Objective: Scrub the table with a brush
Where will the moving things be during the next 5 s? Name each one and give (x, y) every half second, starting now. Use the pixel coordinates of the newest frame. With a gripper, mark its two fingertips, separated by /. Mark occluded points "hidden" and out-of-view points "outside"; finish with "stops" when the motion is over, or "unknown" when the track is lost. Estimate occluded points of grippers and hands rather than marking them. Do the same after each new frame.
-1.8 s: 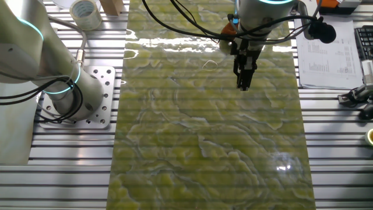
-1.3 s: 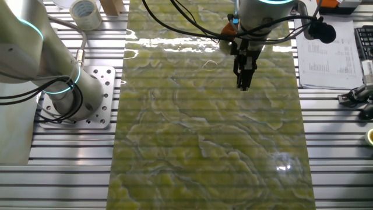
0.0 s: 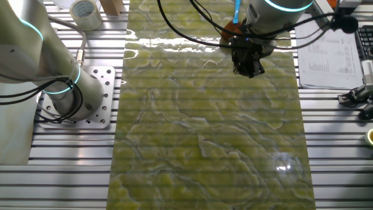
gripper: (236, 72)/(237, 74) (236, 63)/(236, 63) (239, 56)/(239, 56) (240, 58)/(240, 58) (239, 58)/(239, 58) (240, 54)/(240, 54) (246, 40)/(246, 40) (246, 40)/(246, 40) (246, 40)/(246, 40) (246, 25)/(250, 26) (244, 16)/(250, 17)

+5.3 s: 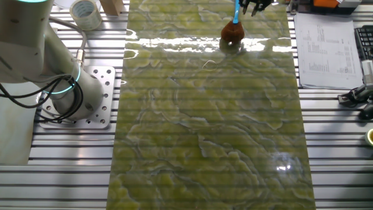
gripper: (244, 16)/(249, 18) (244, 17)/(250, 17) (234, 13)/(244, 14) (230, 6)/(241, 7) (230, 4)/(240, 6) (232, 5)/(237, 6) (232, 4)/(237, 5) (230, 4)/(236, 5) (229, 5)/(239, 6) stops

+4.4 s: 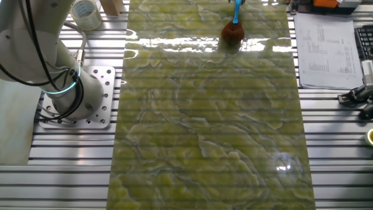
brown brush with blue handle: (234, 25) (234, 25) (234, 25) (234, 25) (233, 25) (233, 25) (234, 25) (233, 24) (231, 28) (227, 35) (225, 39)
gripper: (230, 6)/(239, 7) (231, 6)/(241, 7) (231, 6)/(241, 8) (230, 7)/(240, 9) (231, 7)/(240, 8) (233, 8)/(238, 8) (236, 3)/(240, 4) outside outside/(240, 1) (232, 5)/(236, 6) (228, 9)/(233, 10)

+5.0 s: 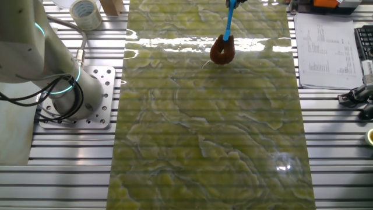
brown brush with blue handle: (225, 39) (220, 38) (220, 43) (220, 49) (217, 49) (214, 48) (213, 45) (221, 49) (226, 53) (222, 53) (216, 48)
gripper: (229, 9)/(233, 10) (229, 9)/(233, 10) (227, 15)/(231, 16) (227, 23)/(231, 24) (225, 24)/(229, 25) (223, 20)/(227, 22) (224, 20)/(228, 21) (229, 23)/(233, 24) (230, 27)/(234, 28) (226, 26)/(230, 27) (224, 21)/(227, 23)

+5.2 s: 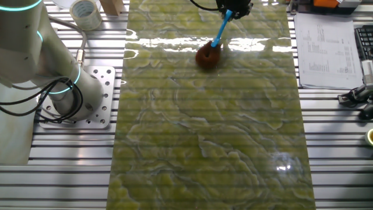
brown brush with blue handle: (213, 46) (210, 43) (214, 46) (223, 52) (225, 56) (216, 57) (208, 48) (203, 41) (200, 40) (204, 44) (212, 50)
gripper: (224, 20)/(228, 22) (224, 19)/(227, 21) (225, 21)/(228, 23) (231, 25)/(235, 26) (230, 31)/(234, 31) (223, 30)/(227, 31) (222, 23)/(226, 25) (223, 18)/(225, 20) (223, 18)/(226, 21) (223, 20)/(226, 23) (223, 24)/(227, 25)

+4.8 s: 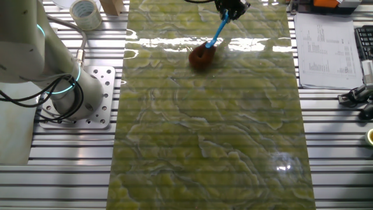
brown brush with blue handle: (208, 47) (215, 53) (214, 53) (207, 49) (201, 45) (200, 43) (206, 45) (218, 48) (221, 49) (218, 43) (214, 38)
gripper: (223, 22)/(226, 24) (223, 25)/(227, 26) (221, 26)/(225, 27) (218, 23)/(222, 24) (218, 20)/(221, 22) (217, 19)/(221, 21) (220, 19)/(223, 21) (226, 20)/(230, 21) (227, 20)/(232, 20) (228, 15)/(232, 16) (227, 10)/(231, 12)

